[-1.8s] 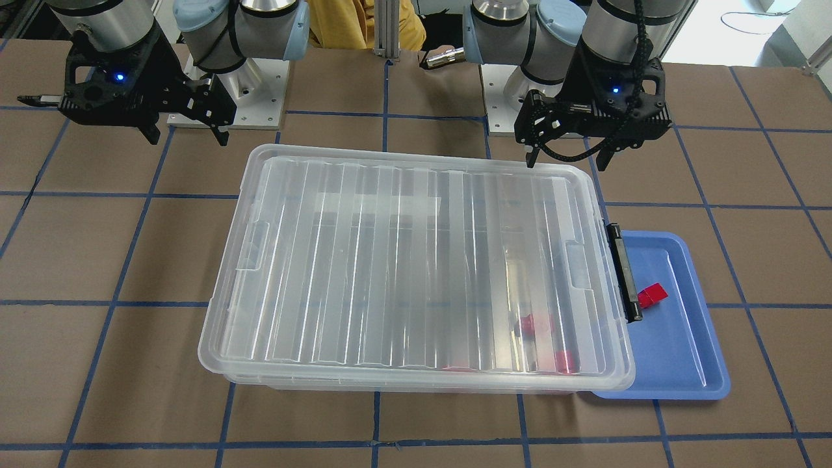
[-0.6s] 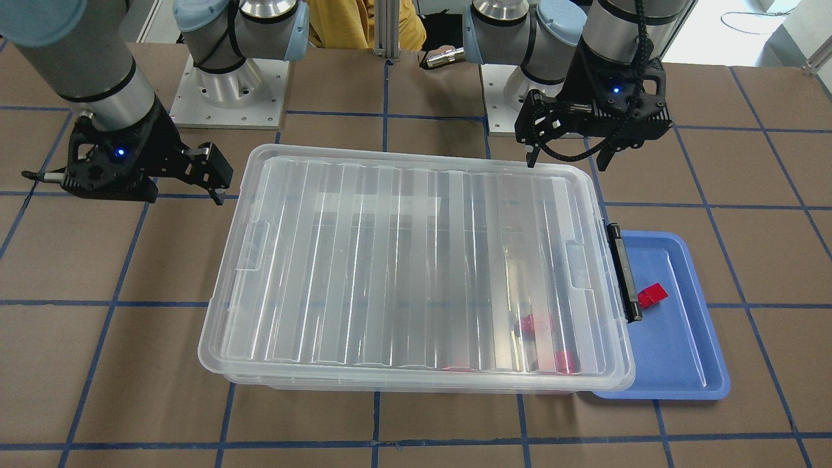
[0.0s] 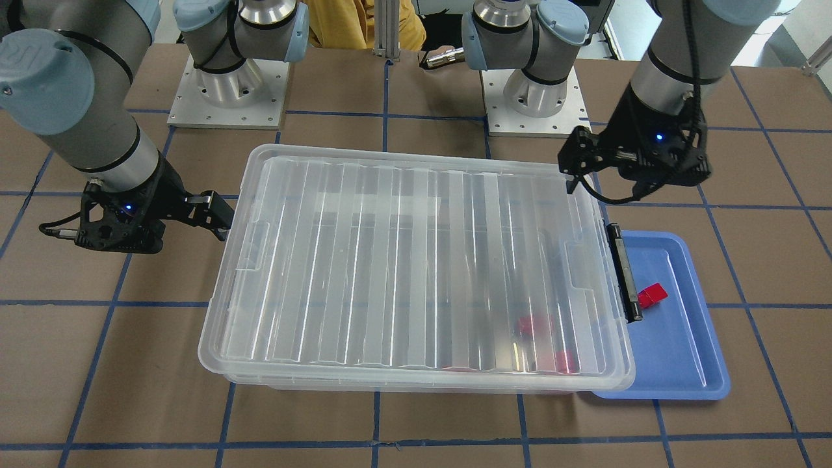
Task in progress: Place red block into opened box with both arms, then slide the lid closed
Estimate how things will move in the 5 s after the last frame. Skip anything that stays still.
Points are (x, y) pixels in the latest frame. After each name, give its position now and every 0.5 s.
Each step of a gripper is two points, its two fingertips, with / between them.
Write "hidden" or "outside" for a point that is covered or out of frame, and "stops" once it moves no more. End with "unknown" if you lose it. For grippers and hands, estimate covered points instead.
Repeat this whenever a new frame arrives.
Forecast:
clear plastic lid: (417, 265) (417, 265) (417, 265) (413, 265) (398, 265) (376, 265) (355, 265) (332, 265) (309, 264) (295, 263) (291, 263)
robot's left gripper: (632, 195)/(571, 189) (703, 230)/(645, 216) (724, 266)/(671, 240) (709, 289)/(664, 258) (696, 303)/(655, 270) (678, 304)/(641, 271) (674, 312)/(639, 279) (666, 311)/(640, 286) (657, 307)/(643, 294) (656, 307)/(641, 294) (664, 312)/(636, 286)
robot's right gripper: (222, 234)/(164, 231) (230, 236)/(175, 233) (243, 236)/(190, 235) (241, 240)/(188, 239) (226, 241)/(172, 241) (210, 243)/(155, 243) (185, 243)/(129, 245) (160, 244)/(102, 247) (137, 243)/(78, 247) (127, 242)/(68, 246) (123, 240)/(63, 244)

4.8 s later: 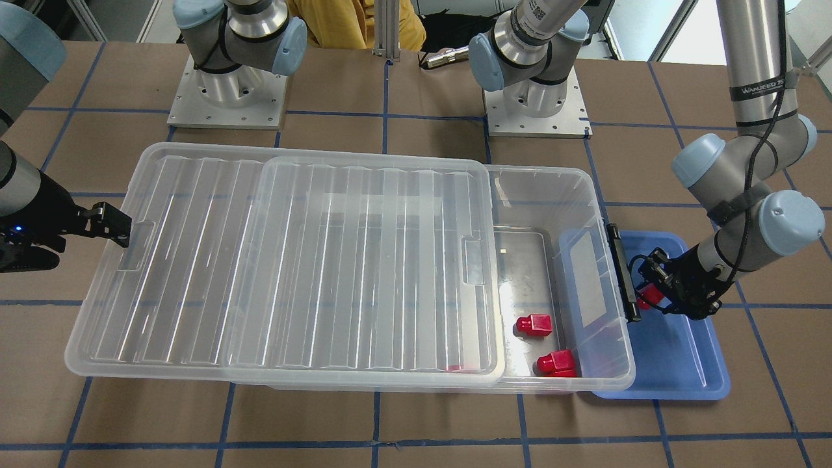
red block: (653, 295) (654, 296) (656, 297) (655, 288) (650, 267) (635, 254) (586, 262) (558, 267) (546, 271) (534, 275) (522, 279)
robot's left gripper: (659, 310)/(639, 290) (664, 313)/(635, 285) (660, 307)/(639, 288) (677, 303)/(662, 291) (713, 276)/(693, 264) (629, 250)/(607, 243) (573, 258)/(553, 255) (562, 266)/(543, 264) (556, 263)/(537, 261) (572, 263)/(532, 259) (599, 250)/(545, 244)
robot's right gripper: (124, 241)/(65, 245) (118, 238)/(58, 241) (109, 207)/(44, 207) (98, 153)/(29, 148) (100, 135)/(31, 128) (103, 137)/(35, 131) (107, 137)/(39, 131) stops

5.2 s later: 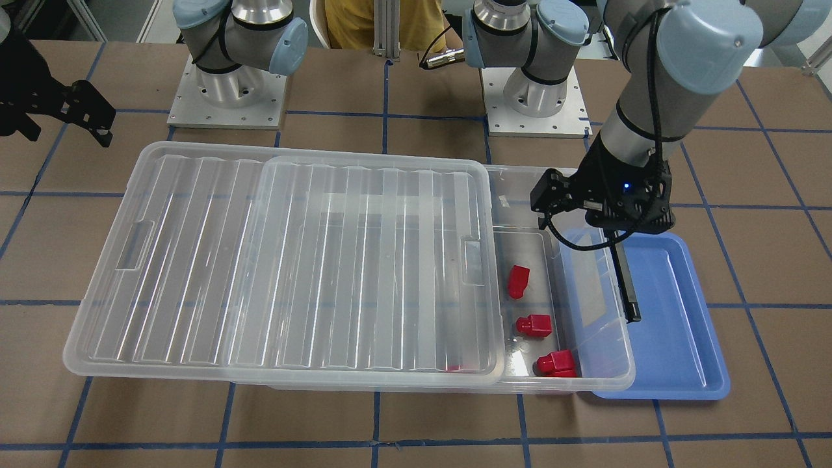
clear plastic lid: (291, 263) (291, 263) (291, 263) (297, 263) (310, 263) (323, 264) (342, 264) (369, 265) (392, 266) (398, 266) (402, 265)
robot's left gripper: (600, 233)/(542, 226) (604, 172)/(539, 163) (613, 165)/(547, 156) (631, 160)/(566, 154) stops
robot's right gripper: (106, 143)/(39, 136) (92, 183)/(29, 175) (90, 194)/(33, 187) (106, 202)/(51, 197) (117, 205)/(64, 202) (135, 205)/(83, 202) (166, 212)/(113, 209) (193, 213)/(140, 209) (211, 213)/(159, 210) (221, 212)/(169, 210) (209, 212)/(153, 209)

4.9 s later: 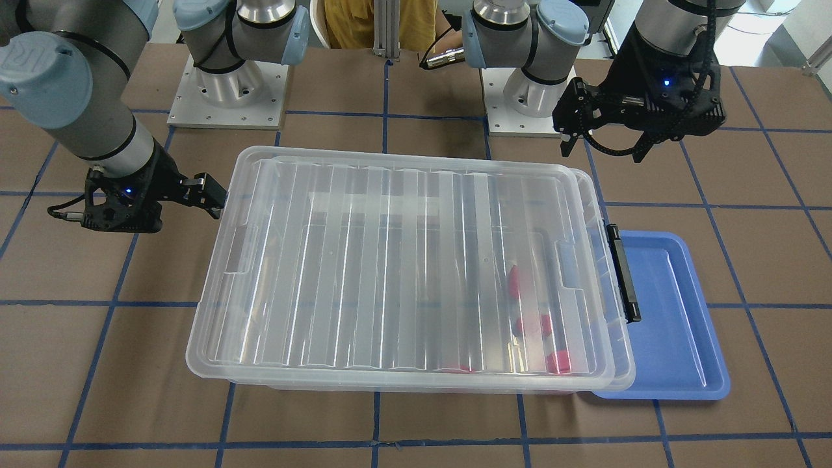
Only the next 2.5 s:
robot's right gripper: (215, 213)/(161, 211) (193, 178)/(131, 175) (219, 147)/(155, 145) stops

